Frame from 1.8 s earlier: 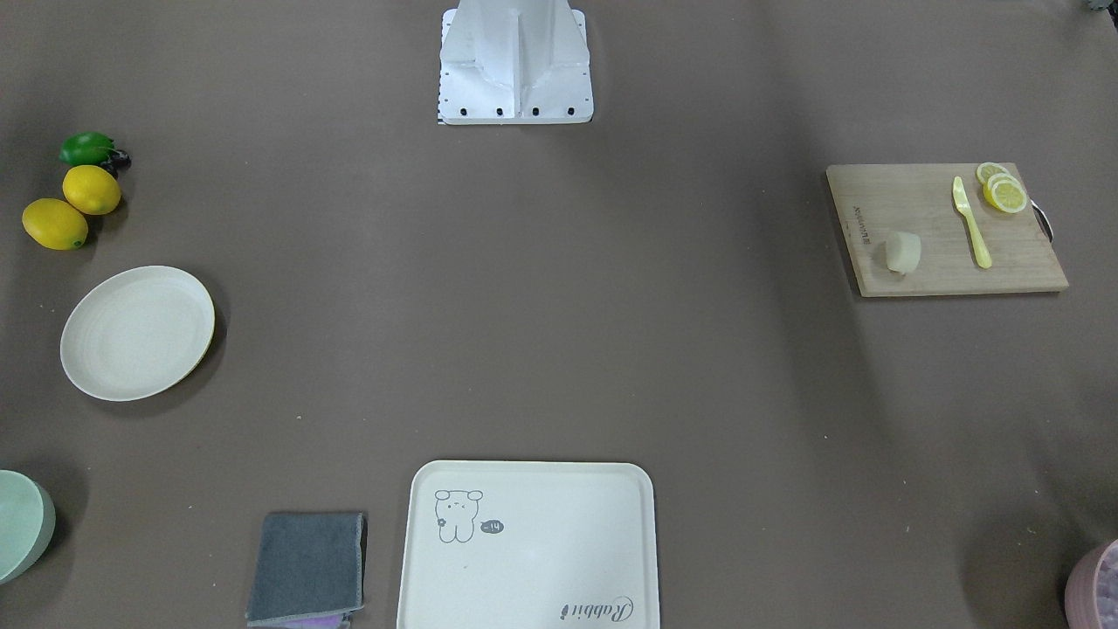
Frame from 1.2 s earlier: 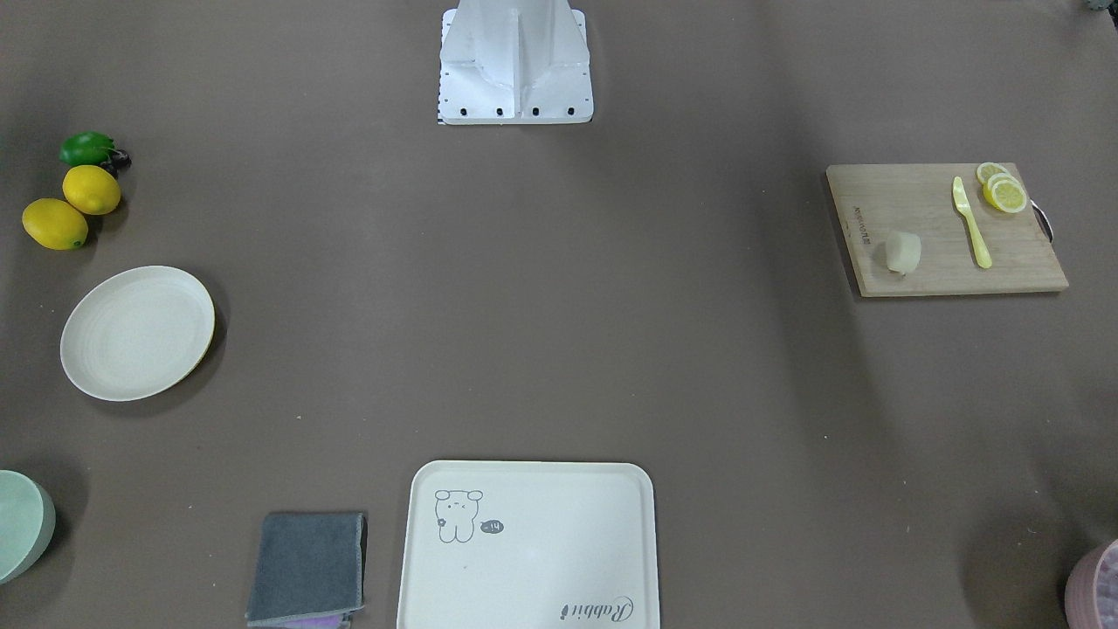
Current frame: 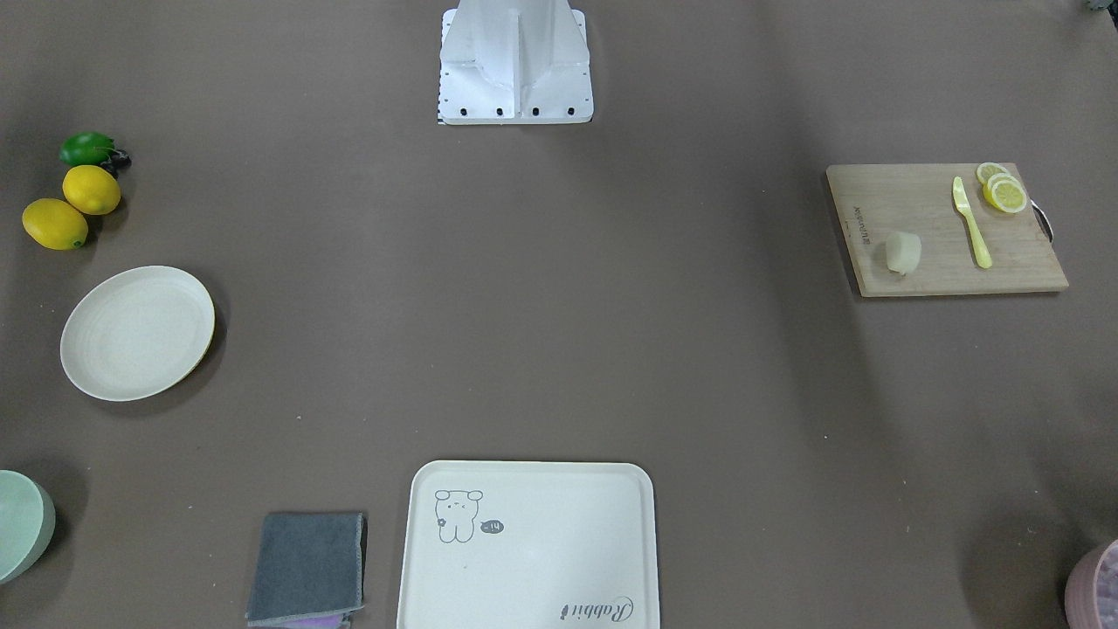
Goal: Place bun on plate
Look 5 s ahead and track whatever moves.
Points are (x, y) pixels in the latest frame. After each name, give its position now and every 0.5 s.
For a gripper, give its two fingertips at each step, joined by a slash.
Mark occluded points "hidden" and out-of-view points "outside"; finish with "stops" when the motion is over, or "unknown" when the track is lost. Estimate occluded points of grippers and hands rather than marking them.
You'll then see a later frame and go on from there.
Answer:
robot's right gripper: outside outside outside outside outside outside outside outside (98, 330)/(29, 335) (99, 333)/(35, 341) (107, 331)/(49, 338)

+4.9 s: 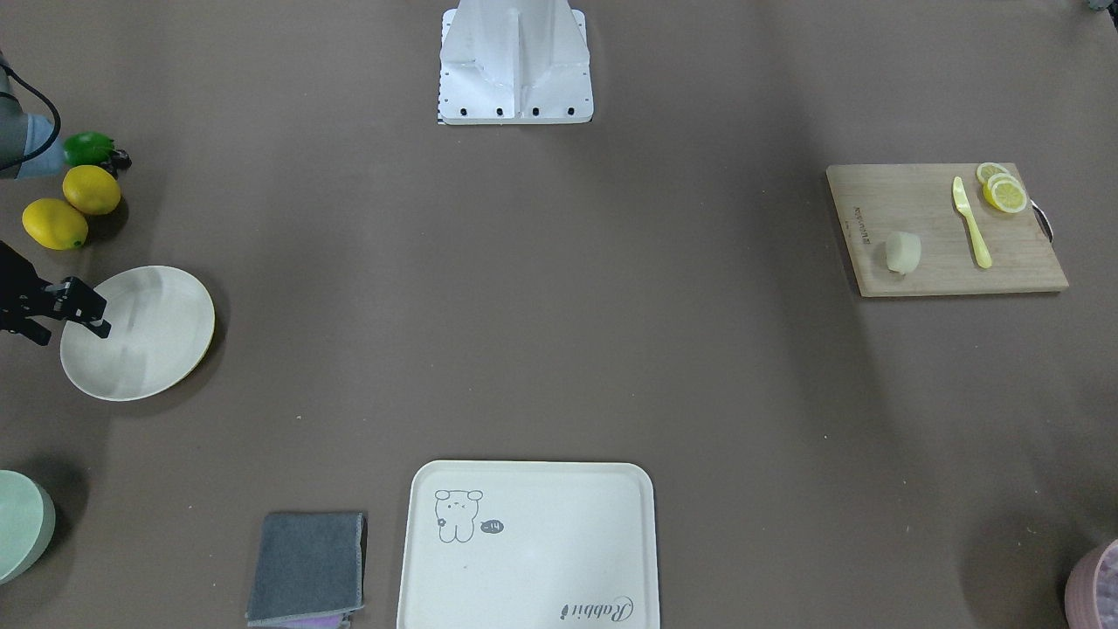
round cream plate: (138, 332) (153, 334) (175, 334) (280, 322) (385, 309) (479, 294) (533, 280) stops
robot's left gripper: outside outside outside outside outside outside/(1103, 273) (1091, 282)/(1034, 276) (1023, 273)/(968, 268) (980, 247)/(925, 242) (951, 229)/(894, 225) (953, 240)/(895, 234)
robot's right gripper: (106, 331)/(47, 338) (103, 335)/(76, 338) (100, 337)/(97, 337) (136, 333)/(133, 333) (288, 315)/(285, 316) (420, 289)/(417, 289) (471, 274)/(468, 274) (473, 274)/(470, 274) (486, 269)/(462, 271) (486, 270)/(429, 274) (442, 273)/(383, 276)

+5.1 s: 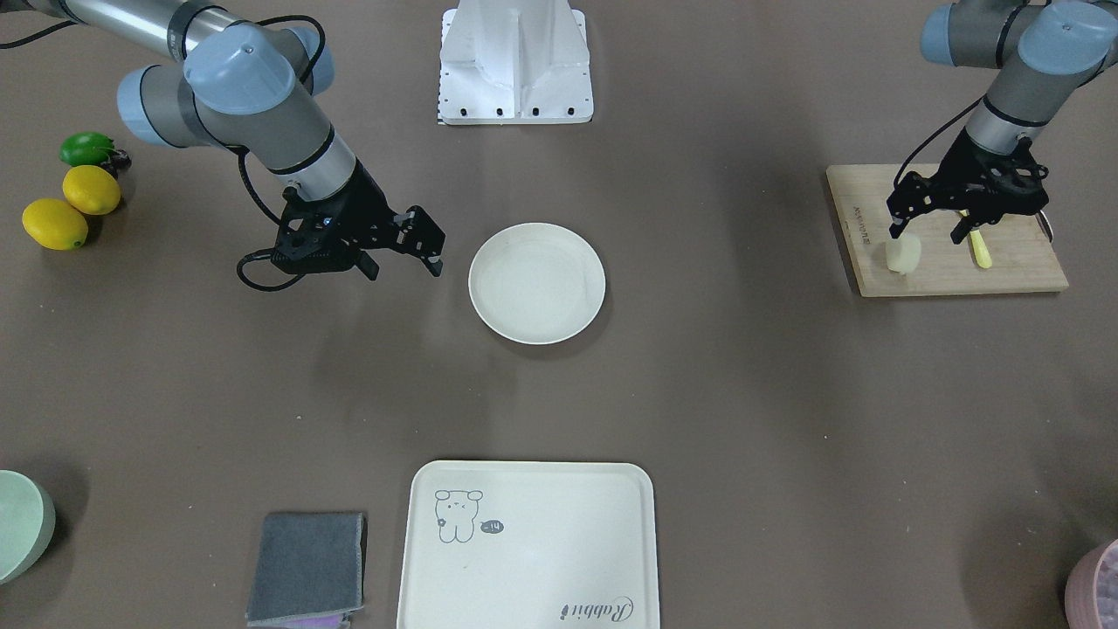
small white bun: (901, 252) (901, 252) (901, 252) (901, 252) (902, 253) (902, 254) (885, 265) (868, 276) (771, 276) (663, 273) (555, 271)
robot's left gripper: (953, 242)/(895, 236) (939, 256)/(886, 250) (928, 257)/(885, 251) (923, 256)/(884, 250) (916, 256)/(892, 253) (912, 255)/(896, 253) (915, 250)/(898, 247) (887, 273)/(869, 271) (740, 274)/(720, 273) (597, 261)/(578, 262) (547, 269)/(530, 270)
robot's right gripper: (439, 273)/(380, 276) (427, 276)/(368, 279) (392, 279)/(332, 282) (289, 301)/(222, 307) (180, 298)/(109, 308) (62, 282)/outside outside outside outside stops

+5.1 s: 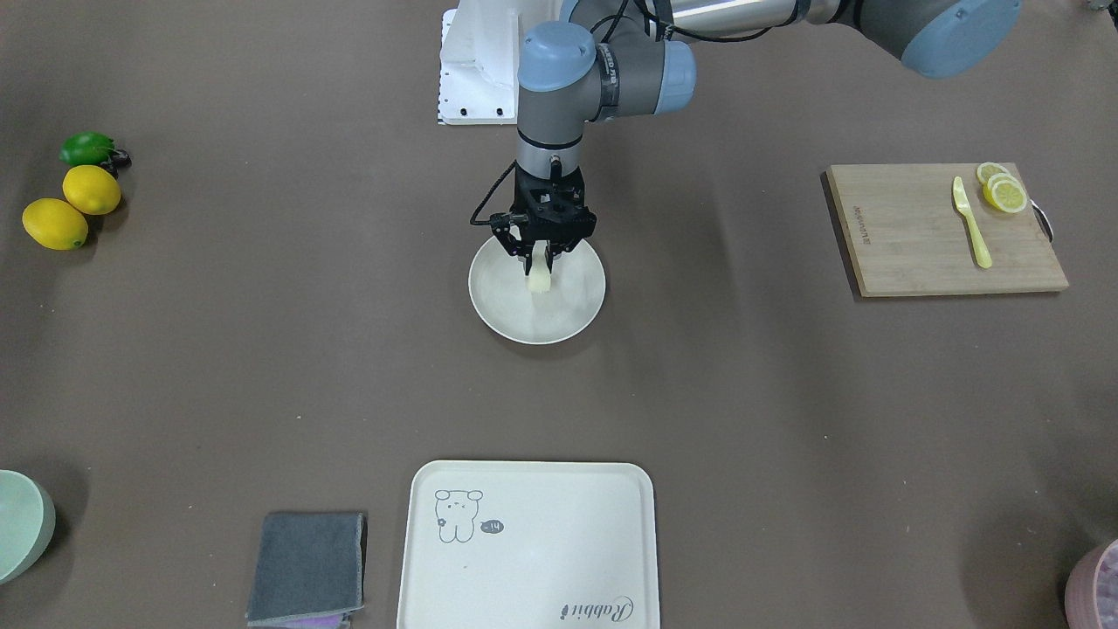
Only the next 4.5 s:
robot's left gripper: (546, 271)/(529, 272) (549, 274)/(529, 276) (564, 262)/(512, 264) (702, 293)/(631, 290) (1039, 343)/(950, 341) outside outside outside stops

